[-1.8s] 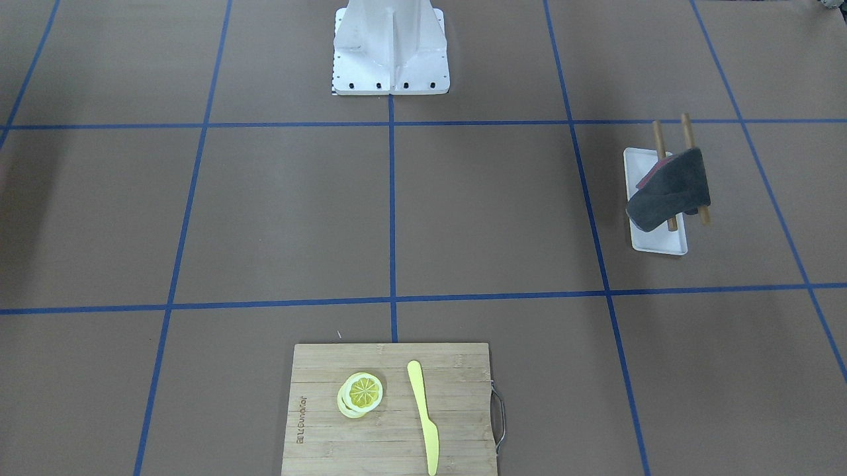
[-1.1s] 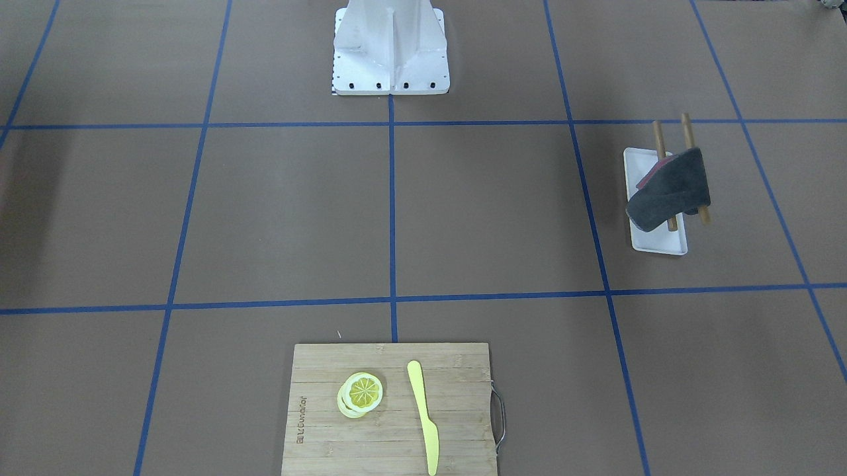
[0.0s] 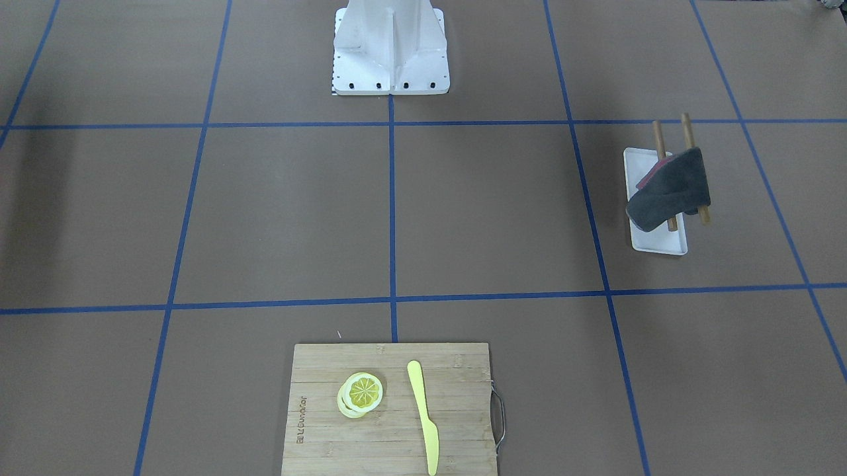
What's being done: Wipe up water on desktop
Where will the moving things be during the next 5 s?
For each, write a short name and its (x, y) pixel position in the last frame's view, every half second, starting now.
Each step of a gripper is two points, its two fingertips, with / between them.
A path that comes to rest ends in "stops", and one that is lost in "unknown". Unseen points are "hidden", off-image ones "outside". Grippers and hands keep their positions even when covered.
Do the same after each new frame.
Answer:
grey and pink cloth: (670, 189) (670, 189) (670, 189) (670, 189) (670, 189) (670, 189) (669, 190) (669, 190) (671, 195) (645, 210) (588, 232)
robot's left gripper: outside outside outside/(818, 166) (768, 193)/(729, 174) (732, 193)/(708, 180) (720, 191)/(702, 181) (710, 190)/(696, 182) (703, 186)/(701, 185) (700, 185)/(699, 184) (677, 199)/(675, 198) (620, 218)/(619, 218)
robot's right gripper: outside outside outside outside outside outside outside outside outside (9, 219)/outside (170, 214)/(107, 242)

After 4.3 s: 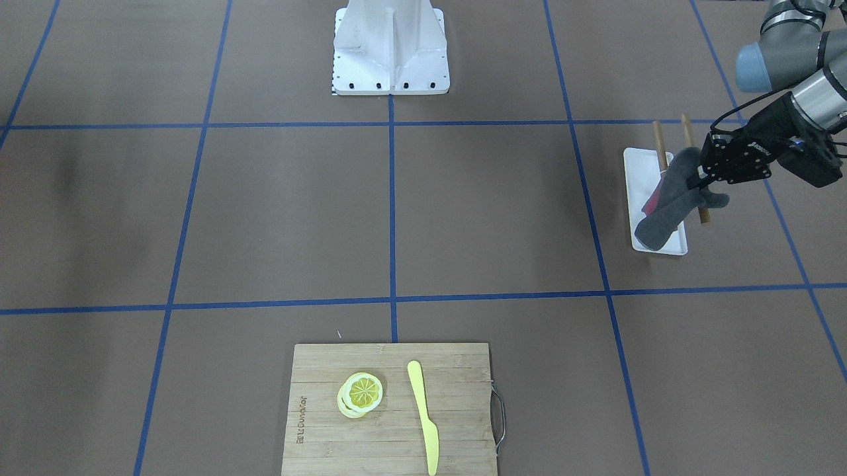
grey and pink cloth: (674, 200) (616, 221) (559, 238) (494, 202) (451, 171) (419, 143) (413, 140) (408, 138) (397, 141) (375, 157) (343, 178)
robot's left gripper: (692, 188)/(691, 187) (655, 211)/(654, 211) (580, 221)/(579, 221) (512, 190)/(511, 190) (458, 148)/(457, 147) (429, 118)/(428, 118) (419, 107)/(418, 107) (419, 106)/(418, 106) (452, 124)/(435, 116) (545, 165)/(508, 147) (685, 193)/(640, 175)
robot's right gripper: outside (78, 223)/(9, 242) (254, 195)/(197, 225) (355, 165)/(309, 190) (396, 140)/(353, 163) (405, 139)/(372, 157) (401, 145)/(374, 159) (385, 156)/(383, 157) (374, 166)/(373, 167) (345, 187)/(343, 187) (282, 224)/(281, 225)

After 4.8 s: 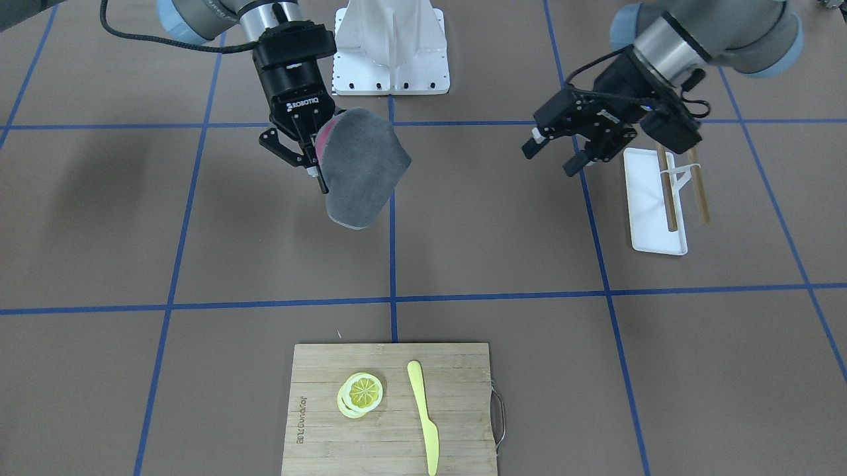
grey and pink cloth: (361, 167) (315, 194) (269, 222) (234, 232) (208, 225) (202, 227) (208, 234) (222, 242) (288, 249) (343, 247) (331, 247)
robot's left gripper: (623, 183)/(582, 165) (787, 200)/(732, 184) outside outside stops
robot's right gripper: (309, 208)/(307, 209) (249, 241)/(247, 242) (224, 247)/(222, 248) (214, 247)/(212, 247) (173, 228)/(172, 228) (164, 201)/(162, 201) (169, 221)/(168, 221) (183, 238)/(182, 239) (247, 244)/(246, 244) (341, 233)/(340, 233) (320, 226)/(319, 226)

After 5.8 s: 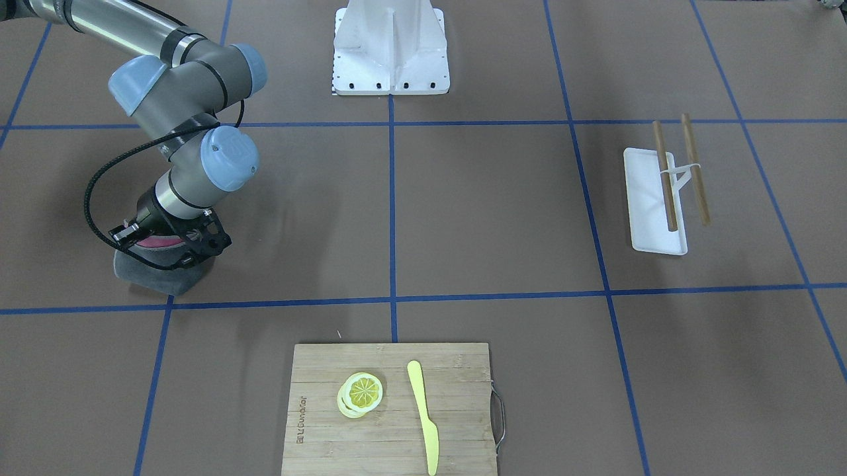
grey and pink cloth: (163, 262) (240, 238) (318, 214) (330, 205) (282, 210) (235, 215) (257, 215) (347, 212) (291, 225) (213, 240) (106, 221)
robot's right gripper: (128, 244)/(126, 245) (202, 227)/(200, 228) (322, 190)/(320, 191) (309, 187)/(308, 187) (204, 196)/(203, 196) (153, 200)/(152, 201) (229, 194)/(228, 195) (321, 192)/(320, 193) (375, 193)/(373, 194) (264, 231)/(262, 231) (68, 211)/(66, 212)

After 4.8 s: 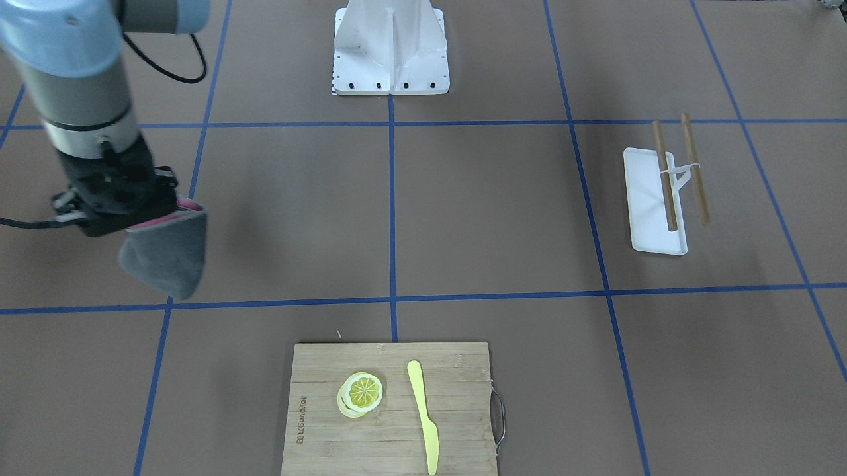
grey and pink cloth: (165, 249) (16, 179) hidden hidden hidden hidden hidden hidden hidden hidden hidden
robot's right gripper: (137, 231)/(135, 231) outside outside outside outside outside outside outside outside outside outside

